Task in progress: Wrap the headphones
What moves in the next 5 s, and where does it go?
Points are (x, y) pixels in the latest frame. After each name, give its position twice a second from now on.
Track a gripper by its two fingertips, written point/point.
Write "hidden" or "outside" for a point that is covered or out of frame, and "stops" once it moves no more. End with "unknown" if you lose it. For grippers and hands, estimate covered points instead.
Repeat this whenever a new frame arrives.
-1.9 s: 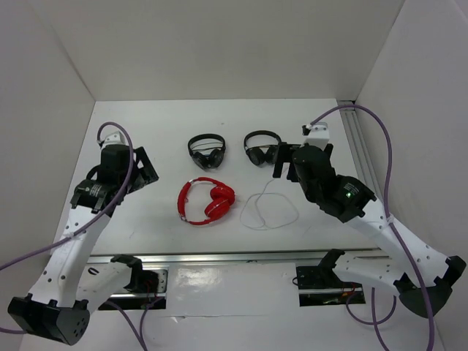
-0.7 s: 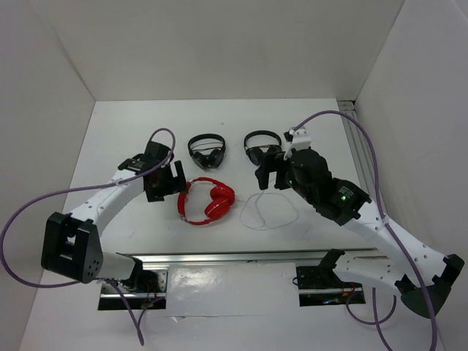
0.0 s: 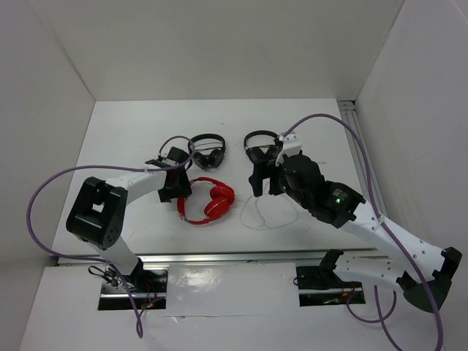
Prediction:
red headphones: (206, 200) (208, 189) (218, 183) (212, 181) (196, 159) (186, 143) (176, 141) stops
white headphone cable: (268, 208) (274, 198) (277, 199) (277, 196) (273, 192) (269, 187) (267, 186) (266, 186) (265, 185) (264, 184) (259, 181)
robot's left gripper: (171, 201)/(186, 196) (185, 198)/(185, 198) (191, 185)/(191, 185) (186, 168)/(186, 168) (163, 146)/(163, 146) (149, 133)/(149, 133) (141, 139)/(141, 139) (139, 141)/(139, 141) (137, 141)/(137, 141) (136, 141)/(136, 141) (146, 143)/(146, 143)
robot's right gripper: (250, 178)/(276, 171) (251, 177)/(277, 170) (257, 174)/(283, 168) (262, 195)/(278, 173) (248, 202)/(261, 178) (223, 192)/(240, 172) (235, 166)/(253, 148) (236, 153)/(246, 141) (231, 155)/(236, 143) (229, 161)/(231, 157) (221, 161)/(221, 161)

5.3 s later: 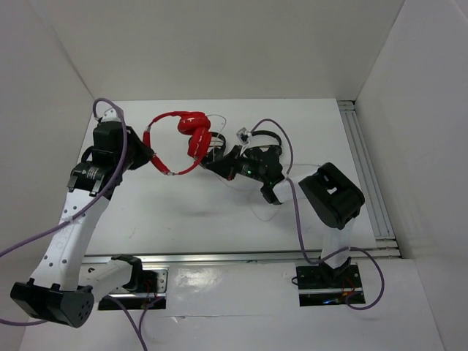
red headphones: (178, 142) (176, 135) (165, 133) (156, 130) (148, 131) (146, 135) (147, 136) (161, 140) (186, 154) (207, 174) (218, 187)
white headphone cable: (252, 179) (249, 177) (241, 174) (228, 173) (211, 176) (202, 183) (204, 189) (213, 194) (221, 194) (224, 192) (228, 187)
robot's left gripper: (152, 150)/(152, 150) (153, 149)/(153, 149) (146, 150)/(146, 150) (138, 155)/(138, 155) (137, 162)/(137, 162) (136, 164)/(136, 164) (136, 165)/(136, 165) (141, 167)/(141, 167) (156, 167)/(156, 167) (179, 178)/(179, 178) (188, 184)/(188, 184)
robot's right gripper: (207, 164)/(207, 164) (199, 168)/(200, 167) (201, 176)/(201, 176) (194, 179)/(194, 179) (180, 186)/(180, 186) (175, 207)/(175, 207) (173, 216)/(173, 216) (169, 212)/(169, 212) (188, 181)/(188, 181) (204, 172)/(204, 172) (220, 159)/(220, 158)

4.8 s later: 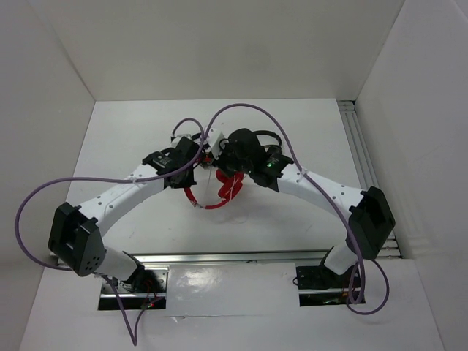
red headphones: (214, 182) (222, 195) (221, 196) (221, 194) (221, 189) (219, 173) (213, 150) (200, 122) (192, 120) (193, 127) (203, 150)
white headphone cable: (225, 192) (231, 182) (227, 181) (224, 180) (221, 179) (215, 170) (210, 155) (202, 142) (193, 144) (194, 149) (201, 158)
robot's left gripper: (186, 183)/(186, 183) (194, 189)/(194, 189) (196, 191)/(196, 191) (192, 183)/(192, 183) (192, 180)/(192, 180) (193, 168)/(193, 168) (179, 145)/(179, 145) (169, 118)/(169, 118) (162, 124)/(162, 124) (161, 133)/(161, 133) (175, 151)/(175, 151)
robot's right gripper: (214, 163)/(214, 163) (231, 144)/(233, 143) (229, 139)/(229, 139) (233, 140)/(233, 140) (225, 144)/(225, 144) (209, 154)/(213, 150) (208, 163)/(208, 163) (203, 186)/(203, 186) (192, 194)/(192, 194) (188, 200)/(188, 200) (199, 176)/(199, 176)

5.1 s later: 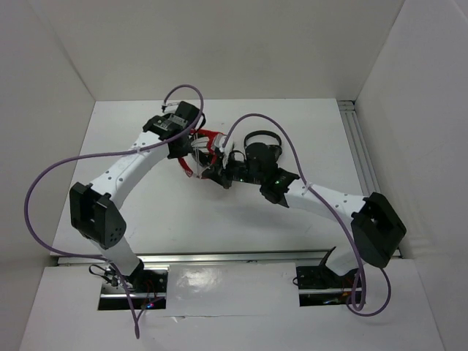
red headphones: (205, 154) (214, 163) (217, 171) (215, 179) (218, 183) (223, 182) (228, 175) (228, 165) (225, 155) (222, 147) (218, 141)
white headphone cable: (202, 159) (208, 166) (214, 174) (213, 179) (214, 180) (217, 180) (218, 174) (216, 165) (214, 155) (211, 148) (207, 143)
robot's left gripper: (177, 154)/(177, 154) (186, 158)/(186, 158) (187, 168)/(187, 168) (185, 171)/(185, 171) (186, 173)/(186, 173) (195, 175)/(195, 175) (198, 160)/(198, 160) (196, 153)/(196, 153) (190, 144)/(190, 144) (187, 141)/(187, 141) (184, 139)/(184, 139)
robot's right gripper: (202, 173)/(202, 173) (218, 167)/(218, 167) (231, 154)/(232, 152) (229, 146)/(230, 145) (233, 139)/(234, 138) (226, 141)/(226, 141) (215, 154)/(217, 151) (212, 158)/(214, 156) (209, 164)/(210, 161) (207, 168)/(209, 165) (208, 170)/(210, 167)

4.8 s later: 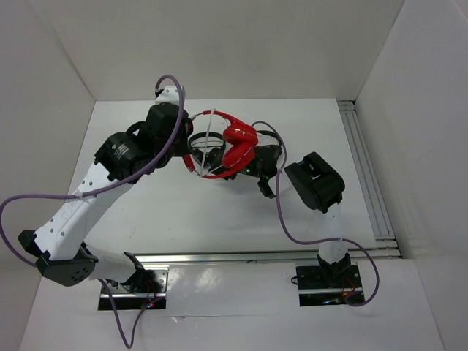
red headphones: (220, 145) (213, 134) (206, 124) (201, 119) (203, 136) (209, 159) (217, 176) (223, 187) (222, 186) (222, 198) (219, 199)
white headphone cable: (209, 146) (204, 137) (198, 132) (194, 132) (196, 145) (202, 163) (209, 177) (213, 187) (213, 186) (212, 198) (209, 199)
robot's left gripper: (185, 139)/(185, 139) (180, 136)/(180, 136) (179, 121)/(179, 121) (168, 122)/(168, 122) (170, 139)/(170, 139) (185, 164)/(185, 164) (192, 176)/(192, 176) (198, 183)/(198, 183) (195, 183)/(195, 183) (194, 192)/(194, 192) (190, 194)/(190, 194)
robot's right gripper: (208, 170)/(210, 167) (208, 171)/(209, 171) (205, 184)/(205, 183) (193, 194)/(193, 193) (193, 193)/(193, 193) (200, 185)/(200, 185) (210, 189)/(210, 189) (215, 185)/(215, 184) (217, 180)/(218, 178) (215, 178)/(217, 175) (217, 171)/(221, 164)

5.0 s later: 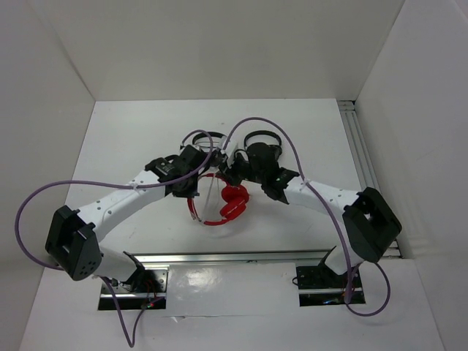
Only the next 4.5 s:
red headphones: (219, 199) (218, 197) (215, 189) (191, 164) (145, 144) (150, 146) (156, 148) (160, 149) stops
white headphone cable: (209, 199) (208, 197) (205, 189) (185, 165) (141, 149) (146, 150) (151, 152) (155, 154) stops
robot's left gripper: (190, 194)/(190, 194) (190, 194)/(190, 194) (183, 188)/(183, 188) (170, 164)/(170, 164) (126, 163)/(126, 163) (136, 170)/(136, 170) (143, 170)/(149, 163) (131, 166)/(143, 151) (136, 153)/(158, 140) (125, 191)/(149, 184)
robot's right gripper: (216, 173)/(219, 167) (222, 168)/(234, 151) (233, 150)/(253, 138) (235, 149)/(257, 138) (234, 149)/(255, 139) (232, 153)/(252, 141) (231, 154)/(250, 142) (230, 151)/(250, 141) (250, 154)/(274, 149) (276, 161)/(301, 155)

